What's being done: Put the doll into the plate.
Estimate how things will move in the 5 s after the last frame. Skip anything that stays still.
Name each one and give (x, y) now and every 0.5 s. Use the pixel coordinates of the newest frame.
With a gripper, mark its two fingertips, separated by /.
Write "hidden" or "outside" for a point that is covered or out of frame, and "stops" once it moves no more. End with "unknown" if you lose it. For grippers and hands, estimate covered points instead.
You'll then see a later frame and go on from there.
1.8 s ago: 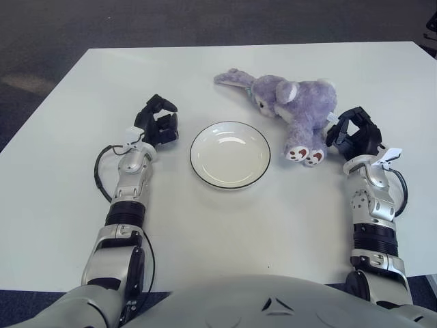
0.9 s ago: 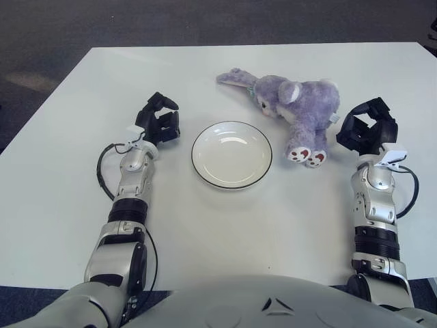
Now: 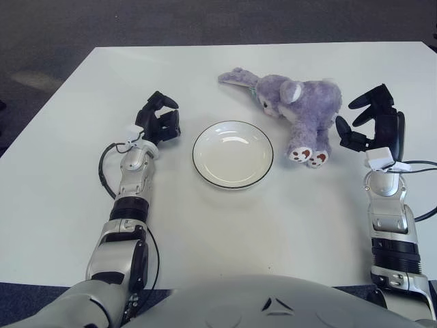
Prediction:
right gripper: (338, 116)/(349, 107) (323, 121)/(342, 92) (312, 125)/(327, 80) (306, 128)/(317, 69) (305, 126)/(310, 62) (305, 123)/(305, 65) (303, 121)/(301, 72) (304, 118)/(301, 75) (302, 120)/(300, 80) (303, 122)/(304, 83) (307, 120)/(309, 86)

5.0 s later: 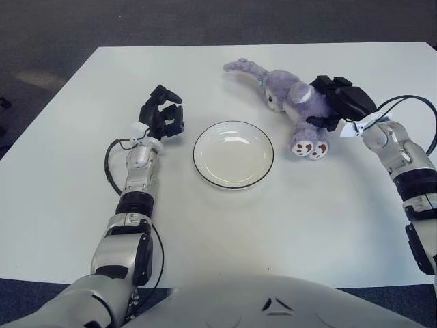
purple plush bunny: (299, 105) (304, 105) (304, 105) (307, 104) (306, 101) (305, 99) (304, 95) (303, 92) (298, 90) (294, 88) (283, 88)
left gripper: (181, 105)/(182, 102) (182, 105)/(183, 102) (182, 105)/(183, 102) (182, 106)/(184, 102) (182, 106)/(184, 102) (182, 106)/(184, 102) (183, 106)/(184, 102) (184, 105)/(186, 102) (196, 110)/(195, 102) (198, 115)/(197, 92) (203, 111)/(203, 73)
right gripper: (307, 120)/(309, 86) (315, 118)/(313, 89) (316, 118)/(313, 89) (318, 116)/(316, 90) (324, 117)/(323, 90) (322, 117)/(324, 91) (317, 114)/(321, 91) (315, 111)/(318, 89) (312, 104)/(309, 87) (309, 99)/(300, 87) (302, 98)/(290, 88)

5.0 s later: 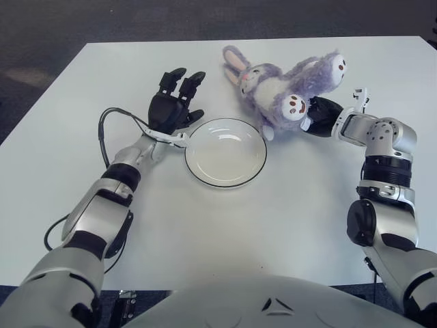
purple plush bunny: (283, 88) (281, 88) (280, 89) (279, 89) (279, 82) (283, 65) (285, 54) (284, 51) (282, 48) (279, 47) (275, 48)
left gripper: (203, 111)/(203, 73) (209, 106)/(208, 63) (208, 101)/(205, 58) (209, 94)/(207, 48) (212, 87)/(213, 36) (216, 85)/(218, 32) (218, 85)/(221, 32) (222, 86)/(224, 32) (232, 83)/(229, 25) (238, 80)/(231, 19) (242, 78)/(232, 15)
right gripper: (302, 98)/(290, 88) (301, 95)/(288, 86) (301, 96)/(287, 88) (300, 96)/(287, 88) (301, 90)/(288, 82) (305, 73)/(291, 66) (308, 63)/(294, 56) (307, 60)/(293, 53) (305, 57)/(291, 50) (302, 55)/(288, 49) (299, 55)/(284, 49)

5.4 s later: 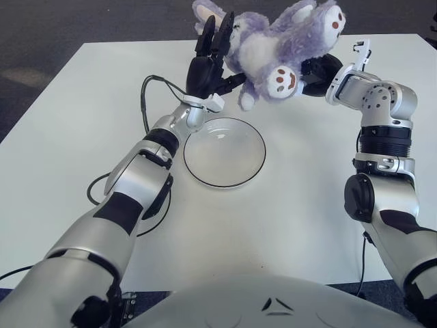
purple plush bunny: (272, 49) (272, 48) (269, 50) (268, 53) (268, 55) (267, 59) (266, 64) (266, 70) (268, 77) (267, 78) (265, 76)
left gripper: (246, 77)/(232, 12) (247, 71)/(240, 7) (248, 70)/(251, 11) (249, 71)/(258, 17) (249, 72)/(262, 19) (249, 78)/(266, 25) (249, 84)/(270, 31) (248, 89)/(272, 41) (248, 95)/(272, 49) (247, 95)/(268, 62) (246, 92)/(265, 62)
right gripper: (296, 55)/(281, 49) (295, 55)/(280, 51) (293, 55)/(278, 52) (292, 57)/(277, 54) (292, 58)/(277, 55) (292, 62)/(277, 59) (292, 66)/(277, 62) (292, 70)/(277, 68) (294, 74)/(279, 74) (294, 79)/(280, 78) (294, 77)/(279, 77)

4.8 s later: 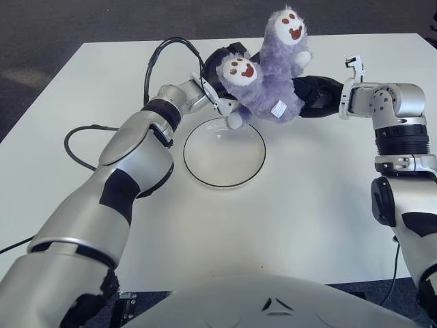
purple plush bunny: (266, 77) (264, 74) (257, 74) (251, 75) (241, 77) (232, 79) (228, 93) (224, 105) (218, 119) (214, 128) (211, 137)
left gripper: (247, 93)/(266, 62) (246, 90)/(264, 61) (243, 89)/(259, 61) (239, 89)/(254, 61) (226, 89)/(243, 61) (213, 89)/(233, 60) (209, 96)/(231, 65) (206, 105)/(231, 70) (201, 118)/(227, 84) (198, 127)/(226, 96) (195, 135)/(226, 108)
right gripper: (294, 79)/(279, 79) (296, 74)/(280, 74) (291, 71)/(278, 74) (289, 68)/(277, 73) (298, 62)/(278, 72) (307, 56)/(280, 71) (308, 57)/(278, 73) (307, 59)/(280, 75) (310, 60)/(283, 76) (317, 61)/(293, 75) (325, 61)/(302, 74)

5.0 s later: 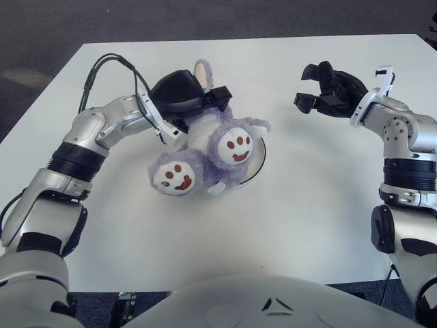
purple plush bunny: (211, 137) (217, 138) (224, 138) (234, 137) (243, 136) stops
left gripper: (195, 135)/(226, 108) (195, 137)/(226, 110) (198, 137)/(228, 110) (202, 135)/(234, 107) (206, 135)/(243, 98) (205, 135)/(248, 87) (196, 127)/(240, 75) (178, 99)/(218, 49) (157, 67)/(181, 30) (157, 81)/(163, 55) (158, 91)/(164, 70)
right gripper: (325, 61)/(302, 74) (330, 60)/(308, 73) (333, 60)/(312, 73) (332, 62)/(311, 75) (331, 65)/(311, 77) (330, 69)/(311, 82) (329, 73)/(312, 85) (328, 75)/(312, 87) (328, 77)/(313, 89) (327, 87)/(317, 95) (326, 96)/(321, 100)

